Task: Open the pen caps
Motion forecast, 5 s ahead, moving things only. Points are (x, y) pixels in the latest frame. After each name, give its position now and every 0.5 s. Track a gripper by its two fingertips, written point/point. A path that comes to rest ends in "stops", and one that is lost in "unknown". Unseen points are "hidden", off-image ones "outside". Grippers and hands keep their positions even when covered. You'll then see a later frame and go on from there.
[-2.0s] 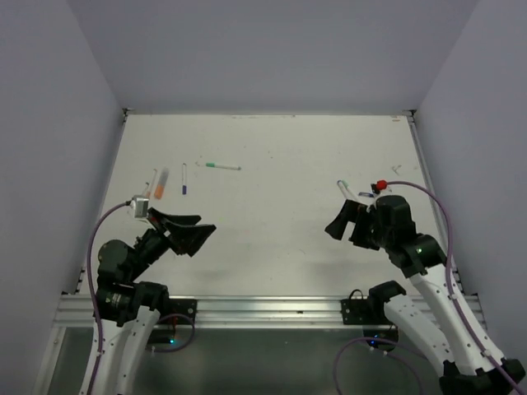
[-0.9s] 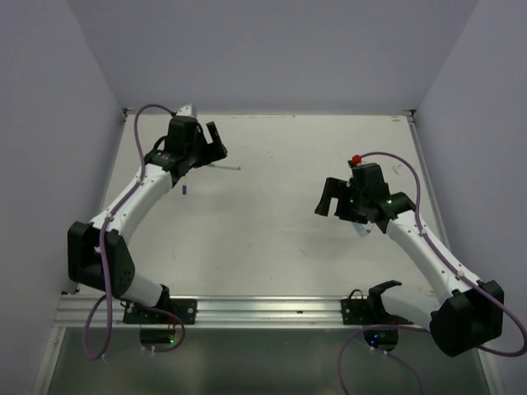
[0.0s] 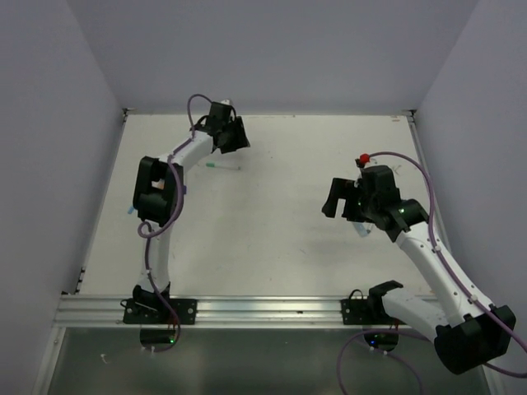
white pen body with green tip: (226, 167) hidden hidden (219, 174) (219, 174) (219, 174) hidden (222, 181) (235, 209) (237, 217) (240, 216)
green pen cap: (210, 165) hidden hidden hidden hidden hidden hidden (223, 166) (239, 191) hidden hidden
robot's left gripper: (237, 149)/(249, 145) (236, 164)/(249, 160) (224, 177)/(239, 175) (207, 168)/(224, 165) (209, 175)/(225, 172) (208, 179)/(223, 177) (214, 183)/(217, 182) (217, 192)/(217, 192) (232, 223)/(232, 223) (234, 227)/(234, 227) (235, 230)/(235, 230)
robot's right gripper: (324, 209)/(351, 212) (324, 209)/(351, 213) (323, 209)/(350, 212) (322, 207)/(349, 210) (322, 207)/(349, 210) (322, 207)/(349, 210) (321, 206)/(347, 209) (299, 206)/(323, 210) (256, 200)/(272, 204) (233, 205)/(245, 207) (234, 201)/(236, 201)

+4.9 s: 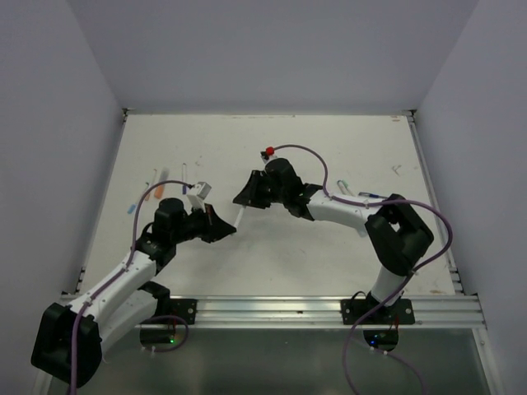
white pen body with green tip: (240, 216) (243, 217) (236, 214) (229, 211) (222, 207) (223, 219) (226, 229) (239, 237) (265, 252) (295, 255) (320, 256)
robot's left gripper: (234, 228)/(234, 228) (231, 230)/(242, 233) (237, 230)/(242, 231) (234, 223)/(235, 223) (226, 222)/(227, 222) (238, 237)/(239, 238) (228, 236)/(230, 236) (241, 245)/(242, 245) (249, 249)/(253, 249) (249, 246)/(256, 245) (253, 248)/(262, 248)
robot's right gripper: (236, 201)/(239, 201) (236, 204)/(238, 204) (229, 205)/(230, 205) (224, 195)/(226, 196) (211, 196)/(213, 197) (208, 178)/(209, 179) (246, 188)/(248, 189) (260, 198)/(262, 198) (261, 201)/(263, 201) (280, 207)/(283, 207) (315, 212)/(317, 212)

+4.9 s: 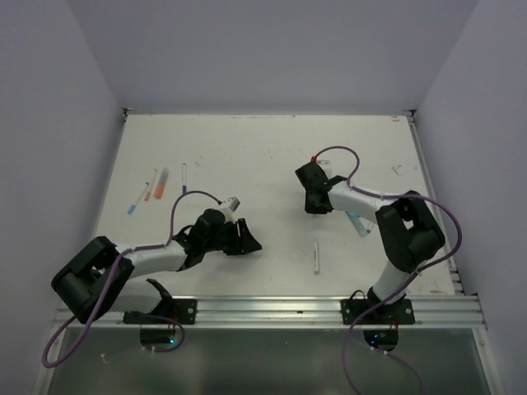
white pen body with green tip: (316, 256) (334, 256) (342, 256) (345, 256) (345, 256) (333, 252) (325, 247) stops
robot's left gripper: (252, 246)/(261, 246) (254, 246)/(264, 246) (251, 251)/(261, 251) (253, 247)/(264, 248) (255, 247)/(263, 249) (252, 243)/(261, 243) (227, 183)/(237, 181) (195, 181)/(205, 178) (185, 162)/(194, 160) (177, 168)/(184, 165) (180, 173)/(187, 171)
robot's right gripper: (314, 210)/(316, 210) (319, 207)/(323, 208) (317, 208)/(334, 208) (335, 220)/(360, 223) (338, 251)/(355, 255) (331, 251)/(333, 252) (315, 243)/(328, 244) (305, 221)/(328, 222) (302, 224)/(323, 222) (297, 227)/(318, 225) (298, 227)/(318, 225)

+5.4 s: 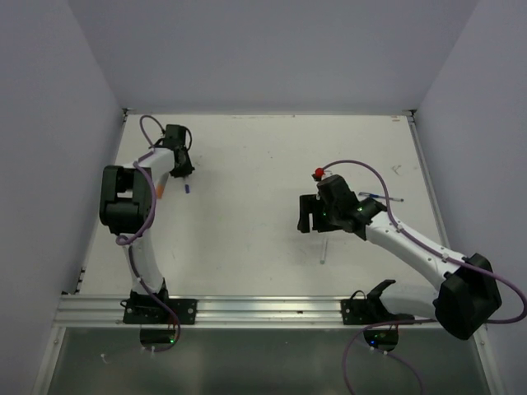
white pen body with dark blue tip: (185, 175) (198, 181) (241, 202) (242, 208) (244, 198) (241, 184) (242, 183) (253, 192) (248, 206) (244, 214) (244, 211)
dark blue pen cap: (187, 188) (199, 195) (234, 219) (235, 225) (237, 216) (240, 204) (243, 202) (248, 212) (242, 225) (238, 232) hidden
robot's left gripper: (184, 174)/(186, 174) (200, 179)/(200, 179) (243, 200)/(243, 200) (244, 204)/(244, 204) (246, 198)/(246, 198) (239, 174)/(239, 174) (249, 174)/(249, 174) (254, 192)/(254, 192) (247, 208)/(247, 208) stops
robot's right gripper: (299, 227)/(319, 225) (299, 224)/(320, 222) (275, 210)/(293, 211) (252, 208)/(268, 209) (255, 217)/(269, 214) (247, 205)/(257, 204) (257, 217)/(271, 205) (258, 218)/(270, 203) (265, 186)/(284, 180) (243, 197)/(255, 199) (241, 199)/(242, 200)

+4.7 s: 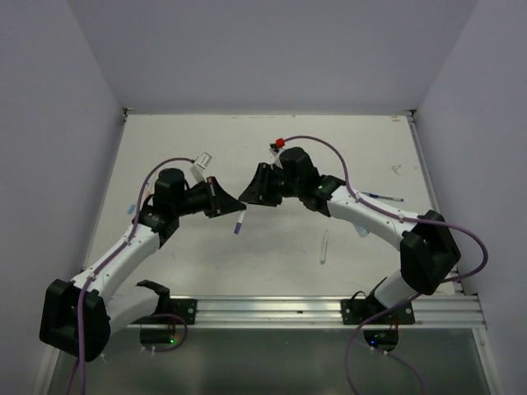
white pen body with dark blue tip: (244, 211) (245, 212) (246, 213) (246, 212) (242, 203) (261, 182) (288, 191) (309, 226) (316, 240) (319, 246) (317, 245)
dark blue pen cap: (238, 228) hidden hidden hidden (236, 220) (241, 230) (243, 233) (267, 215) hidden hidden (309, 211)
robot's left gripper: (245, 206)/(245, 206) (235, 206)/(247, 204) (238, 225)/(244, 225) (243, 233)/(245, 233) (242, 226)/(243, 227) (241, 224)/(242, 224) (244, 239)/(245, 239) (267, 215)/(268, 215) (299, 202)/(300, 202) (306, 208)/(307, 208) (303, 207)/(311, 206)
robot's right gripper: (240, 199)/(247, 201) (244, 206)/(246, 206) (245, 205)/(247, 206) (245, 204)/(247, 205) (243, 196)/(244, 197) (248, 187)/(250, 188) (290, 174)/(292, 175) (310, 222)/(312, 223) (315, 230)/(318, 231) (315, 235)/(320, 236) (313, 231)/(323, 232)

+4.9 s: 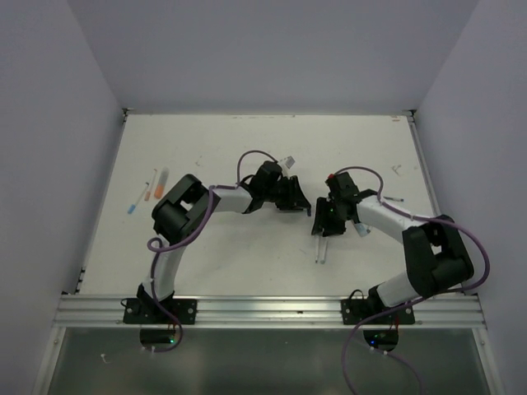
dark blue pen cap: (309, 211) hidden hidden hidden hidden hidden hidden hidden hidden (320, 211) hidden
orange-capped highlighter: (161, 184) (161, 184) (161, 184) (161, 184) (161, 184) (162, 183) (167, 182) (183, 181) (222, 199) (252, 213) (259, 219)
robot's left gripper: (304, 207)/(310, 206) (277, 199)/(287, 197) (191, 166)/(205, 163) (162, 173)/(174, 169) (155, 181)/(167, 177) (156, 183)/(167, 179) (163, 185)/(169, 183) (186, 183)/(191, 182) (226, 201)/(231, 201) (253, 218)/(257, 219) (257, 223)/(262, 224)
robot's right gripper: (313, 232)/(323, 234) (313, 219)/(323, 220) (302, 223)/(312, 224) (292, 227)/(302, 226) (290, 227)/(300, 226) (289, 229)/(299, 228) (290, 230)/(299, 229) (289, 227)/(298, 227) (275, 216)/(286, 219) (256, 213)/(266, 215) (255, 213)/(263, 216)

